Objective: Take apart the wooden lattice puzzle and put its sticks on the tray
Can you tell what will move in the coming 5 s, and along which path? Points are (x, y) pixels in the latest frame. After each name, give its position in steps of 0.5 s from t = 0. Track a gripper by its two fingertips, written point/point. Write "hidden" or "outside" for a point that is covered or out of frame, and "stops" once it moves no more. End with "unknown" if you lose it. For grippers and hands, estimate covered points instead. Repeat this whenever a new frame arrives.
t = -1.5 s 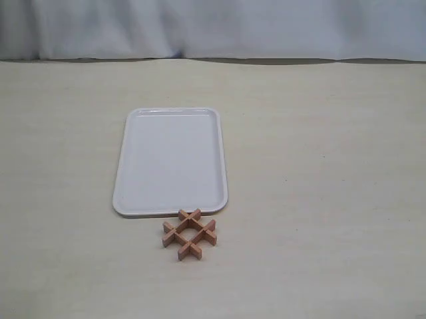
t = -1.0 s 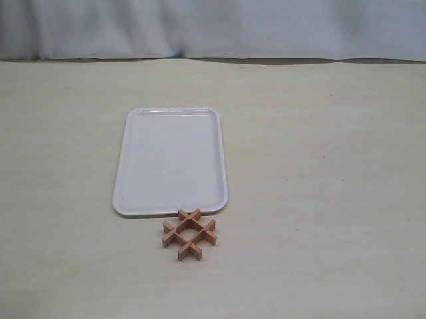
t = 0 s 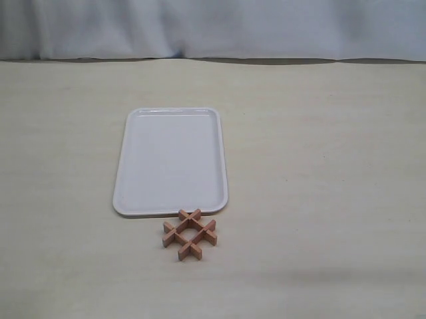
notched wooden stick: (197, 240) (197, 240) (197, 240) (197, 240) (197, 240) (197, 240) (197, 240) (192, 237) (172, 192) (177, 169) (175, 176)
notched wooden stick: (182, 228) (182, 228) (182, 228) (182, 228) (182, 228) (182, 228) (182, 228) (181, 222) (183, 218) stops
notched wooden stick: (182, 241) (182, 241) (182, 241) (182, 241) (182, 241) (182, 241) (182, 241) (180, 234) stops
white tray: (171, 162) (171, 162) (171, 162) (171, 162) (171, 162) (171, 162) (171, 162) (172, 158) (175, 154) stops
robot's right gripper: outside (309, 101)/(311, 98) (240, 191)/(239, 187) (234, 202)/(233, 198) (228, 225)/(218, 199) (225, 236)/(213, 211) (221, 229)/(214, 215) (220, 232)/(213, 219) (212, 202)/(210, 198) (179, 159)/(180, 155) (194, 182)/(197, 160)

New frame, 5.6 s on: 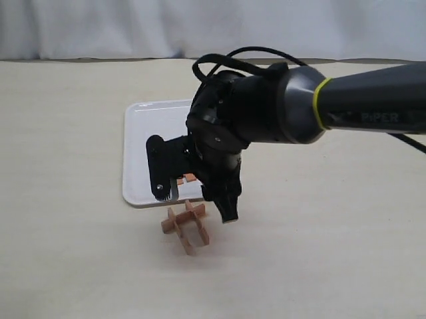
notched wooden stick: (183, 218) (183, 216) (184, 214) (180, 201) (171, 168) (162, 134) (163, 142) (165, 153) stops
robot's right gripper: (217, 195)/(211, 164) (211, 224)/(203, 193) (205, 213)/(204, 208) (203, 202)/(202, 198) (158, 127)/(158, 123) (177, 137)/(178, 133) (181, 157)/(190, 128) (195, 182)/(219, 157) (188, 221)/(215, 201) (189, 226)/(212, 210) (199, 216)/(201, 214)

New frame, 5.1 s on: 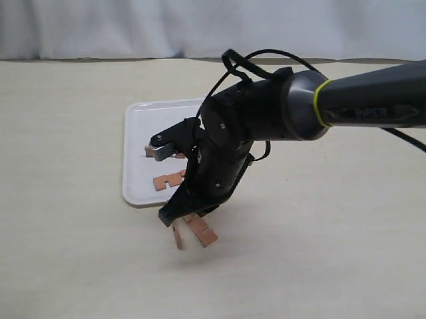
notched wooden stick: (198, 227) (198, 227) (198, 227) (194, 224) (190, 217) (193, 190) (196, 162) hidden hidden hidden hidden
notched wooden stick: (174, 225) (174, 225) (174, 225) (168, 227) (163, 229) stops
robot's right gripper: (199, 214)/(201, 212) (211, 252)/(233, 229) (193, 246)/(214, 220) (196, 250)/(215, 227) (197, 227)/(209, 212) (197, 140)/(211, 129) (186, 150)/(210, 139) (142, 243)/(157, 220) (152, 233)/(167, 212) (154, 236)/(175, 210) (153, 245)/(174, 218)

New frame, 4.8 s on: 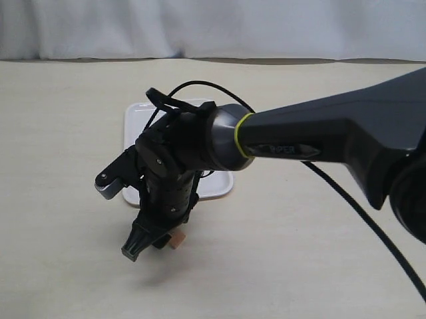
notched wooden stick: (163, 229) (166, 228) (176, 173) (185, 118) (188, 124) stops
robot's right gripper: (155, 246)/(176, 219) (159, 238)/(171, 223) (147, 128)/(162, 114) (180, 106)/(194, 97) (176, 123)/(198, 105) (183, 107)/(198, 94) (213, 197)/(215, 195) (295, 168)/(297, 167) outside outside outside

